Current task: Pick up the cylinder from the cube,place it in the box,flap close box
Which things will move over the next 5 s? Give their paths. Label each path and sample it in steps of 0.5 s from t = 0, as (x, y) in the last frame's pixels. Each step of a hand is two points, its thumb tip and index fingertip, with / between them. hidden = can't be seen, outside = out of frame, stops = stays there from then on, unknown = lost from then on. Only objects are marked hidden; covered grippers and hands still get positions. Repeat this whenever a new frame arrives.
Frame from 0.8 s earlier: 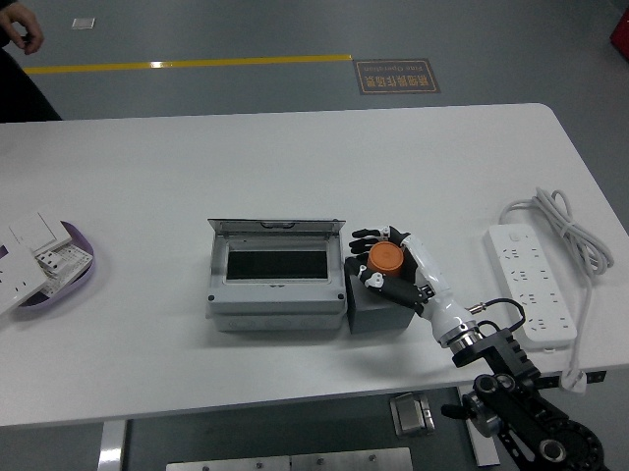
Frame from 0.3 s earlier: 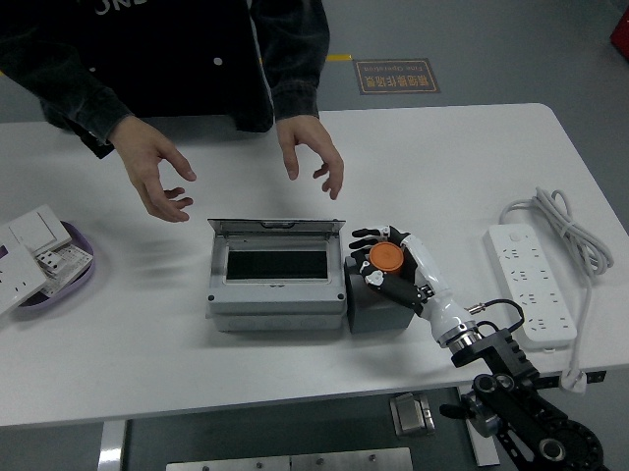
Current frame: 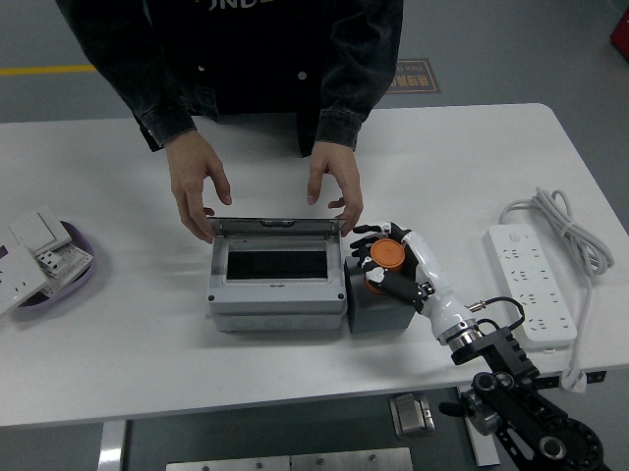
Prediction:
orange cylinder: (385, 263) (371, 245) (321, 246) (281, 249) (280, 256) (275, 265) (279, 269) (284, 267) stops
transparent hinged box lid: (277, 226) (276, 210) (276, 209) (275, 209) (275, 209) (275, 209) (275, 210) (275, 209) (275, 213) (277, 234) (279, 258)
white and black robot hand: (362, 249)/(354, 231) (343, 238)/(335, 228) (297, 253)/(287, 242) (260, 266)/(248, 256) (258, 268)/(247, 257) (245, 278)/(233, 249) (221, 251)/(213, 205) (235, 206)/(230, 161) (259, 215)/(254, 178) (269, 255)/(261, 219) (284, 270)/(272, 236)
human hand on the left: (229, 203)/(212, 236) (232, 189)/(214, 234) (231, 190)/(214, 234) (230, 190)/(213, 234) (231, 190)/(213, 234) (232, 190)/(213, 234) (232, 190)/(213, 235) (232, 189)/(213, 234) (234, 192)/(213, 233) (223, 189)/(204, 230) (178, 160)/(172, 198)
human hand on the right: (312, 202)/(344, 234) (319, 188)/(344, 219) (316, 187)/(342, 223) (313, 186)/(341, 226) (314, 186)/(340, 227) (314, 185)/(341, 227) (315, 184)/(342, 226) (316, 184)/(342, 226) (319, 184)/(344, 223) (320, 187)/(346, 220) (311, 178)/(327, 197)

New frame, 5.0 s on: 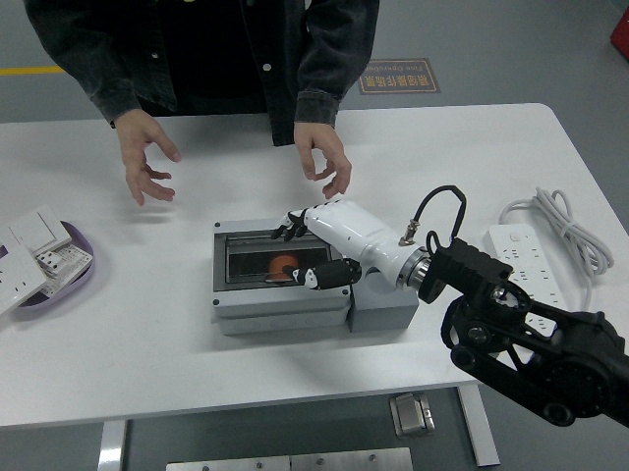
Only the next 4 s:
white and black robot hand: (284, 270)/(272, 236) (351, 184)/(350, 154) (441, 189)/(438, 153) (487, 192)/(485, 156) (501, 195)/(501, 160) (496, 203)/(494, 169) (454, 200)/(447, 167) (429, 204)/(423, 168) (418, 211)/(417, 183)

